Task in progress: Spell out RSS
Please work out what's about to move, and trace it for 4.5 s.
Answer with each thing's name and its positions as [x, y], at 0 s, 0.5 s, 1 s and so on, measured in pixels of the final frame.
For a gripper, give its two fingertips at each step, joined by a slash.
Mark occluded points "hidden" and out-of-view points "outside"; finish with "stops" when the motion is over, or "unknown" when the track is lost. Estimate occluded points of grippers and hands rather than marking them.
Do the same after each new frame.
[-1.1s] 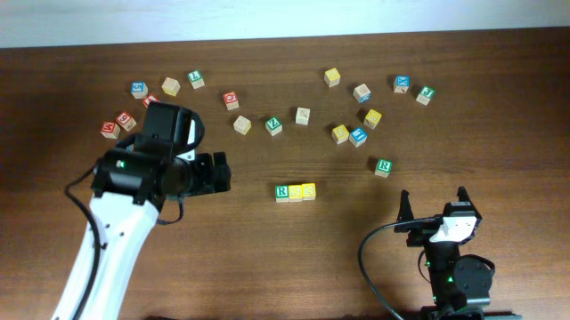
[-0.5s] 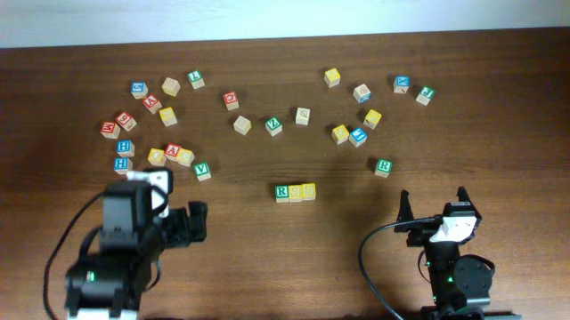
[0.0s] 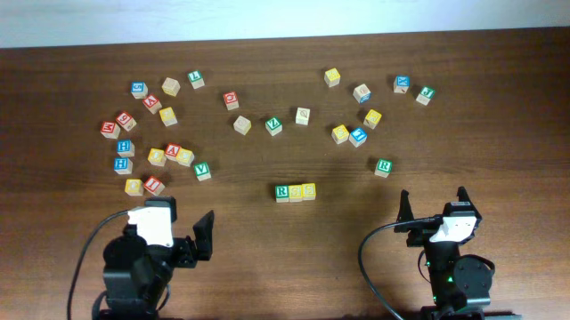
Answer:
robot's left gripper: [160, 212]/[207, 213] [164, 200]/[212, 209] [160, 196]/[209, 204] [141, 205]/[190, 201] stops

